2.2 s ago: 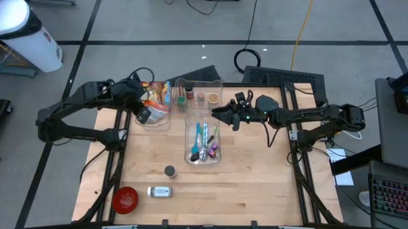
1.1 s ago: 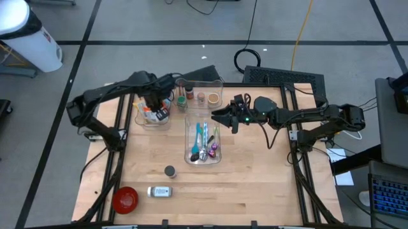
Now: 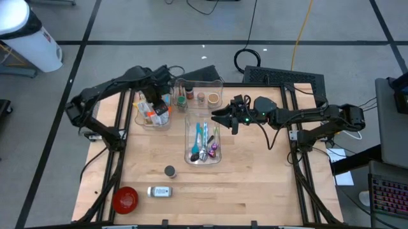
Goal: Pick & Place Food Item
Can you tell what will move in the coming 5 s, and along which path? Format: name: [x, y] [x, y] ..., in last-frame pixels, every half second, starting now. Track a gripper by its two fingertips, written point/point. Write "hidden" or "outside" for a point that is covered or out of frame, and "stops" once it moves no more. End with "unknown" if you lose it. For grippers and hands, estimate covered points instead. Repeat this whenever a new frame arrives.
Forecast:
robot's left gripper: [157, 104]/[160, 109] [156, 93]/[158, 98] [136, 97]/[135, 103] [147, 108]/[146, 113] [155, 118]/[151, 122] [166, 135]/[164, 140] [160, 136]/[156, 144] [168, 133]/[165, 143] [163, 143]/[162, 151] [165, 164]/[164, 172] [169, 162]/[168, 170]

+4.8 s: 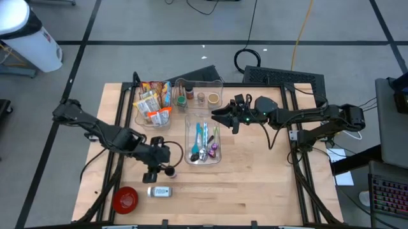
purple spice jar with black lid: [170, 172] [170, 172] [170, 172] [170, 172] [170, 172] [170, 172] [170, 172] [167, 173] [167, 165] [170, 147] [176, 124]
robot's left gripper: [167, 163]/[166, 170] [169, 160]/[168, 171] [170, 161]/[168, 176] [171, 161]/[168, 177] [173, 163]/[170, 179] [172, 163]/[170, 178] [172, 166]/[171, 175] [167, 169]/[166, 177] [167, 159]/[166, 167] [166, 139]/[166, 148] [172, 117]/[173, 125]

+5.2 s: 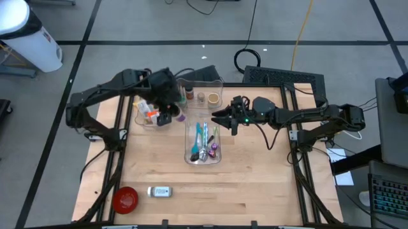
purple spice jar with black lid: [178, 114] [191, 95] hidden hidden hidden hidden hidden [197, 101] stops
robot's left gripper: [176, 107]/[176, 116] [188, 88]/[189, 96] [189, 85]/[190, 92] [193, 91]/[195, 98] [194, 96]/[197, 102] [196, 96]/[199, 102] [193, 96]/[199, 105] [192, 89]/[197, 98] [192, 77]/[197, 85] [190, 86]/[193, 97] [171, 115]/[168, 124]
robot's right gripper: [211, 118]/[212, 114] [213, 115]/[213, 111] [216, 120]/[217, 116] [218, 123]/[219, 119] [218, 123]/[219, 119] [218, 123]/[219, 119] [218, 123]/[219, 119] [218, 123]/[219, 119] [217, 122]/[219, 118] [212, 118]/[213, 115] [212, 117]/[214, 113]

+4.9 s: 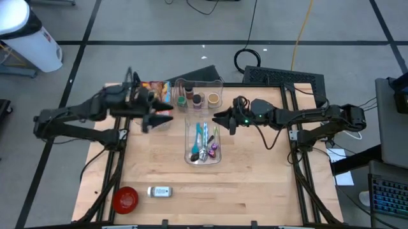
white-capped spice bottle: [160, 191] [160, 191] [160, 191] [160, 191] [160, 191] [160, 191] [160, 188] [161, 183] [171, 159] [182, 135] [191, 129]
robot's left gripper: [176, 108]/[175, 117] [162, 145]/[155, 153] [173, 162]/[169, 171] [156, 182]/[154, 194] [152, 183]/[151, 196] [155, 185]/[153, 198] [153, 187]/[152, 198] [152, 180]/[152, 189] [160, 158]/[161, 165] [175, 133]/[176, 142] [184, 129]/[185, 138]
robot's right gripper: [212, 119]/[213, 115] [213, 112]/[215, 109] [213, 112]/[215, 108] [212, 112]/[214, 109] [211, 114]/[214, 110] [211, 115]/[213, 111] [211, 115]/[213, 111] [210, 116]/[212, 111] [208, 118]/[208, 110] [192, 132]/[191, 122] [191, 135]/[191, 122]

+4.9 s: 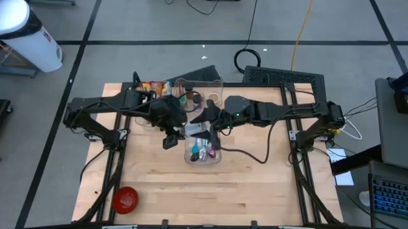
white-capped spice bottle: [191, 129] [192, 129] [192, 128] [192, 121] [190, 103] [189, 89] [189, 84] [189, 83] [190, 84] [192, 90] [193, 97]
robot's left gripper: [184, 129]/[185, 138] [184, 129]/[185, 138] [184, 129]/[185, 138] [182, 118]/[185, 133] [175, 90]/[179, 105] [179, 82]/[182, 97] [189, 75]/[189, 92] [193, 74]/[190, 89] [193, 76]/[192, 87] [195, 87]/[194, 96] [198, 90]/[198, 98]
robot's right gripper: [191, 135]/[191, 123] [194, 135]/[194, 122] [194, 133]/[194, 124] [194, 128]/[195, 119] [191, 109]/[193, 100] [190, 95]/[191, 86] [192, 90]/[192, 81] [192, 93]/[191, 84] [191, 95]/[190, 84] [194, 106]/[193, 93] [195, 112]/[194, 103]

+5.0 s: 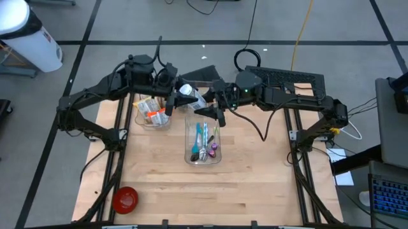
white-capped spice bottle: [193, 97] [194, 91] [194, 85] [194, 79] [189, 81] [184, 90] [195, 99] [197, 100] [197, 99] [196, 98] [198, 91]
robot's left gripper: [198, 90]/[198, 98] [199, 85]/[198, 97] [199, 77]/[198, 91] [205, 77]/[204, 89] [202, 80]/[201, 89] [190, 91]/[190, 99] [201, 103]/[200, 111] [204, 101]/[204, 109] [205, 101]/[205, 110] [204, 101]/[204, 111] [190, 82]/[190, 94]
robot's right gripper: [195, 112]/[194, 103] [194, 107]/[193, 99] [194, 97]/[193, 88] [193, 96]/[193, 87] [192, 99]/[191, 88] [193, 99]/[192, 84] [196, 97]/[193, 83] [197, 100]/[193, 87] [195, 97]/[193, 89] [195, 97]/[193, 90] [196, 89]/[195, 82]

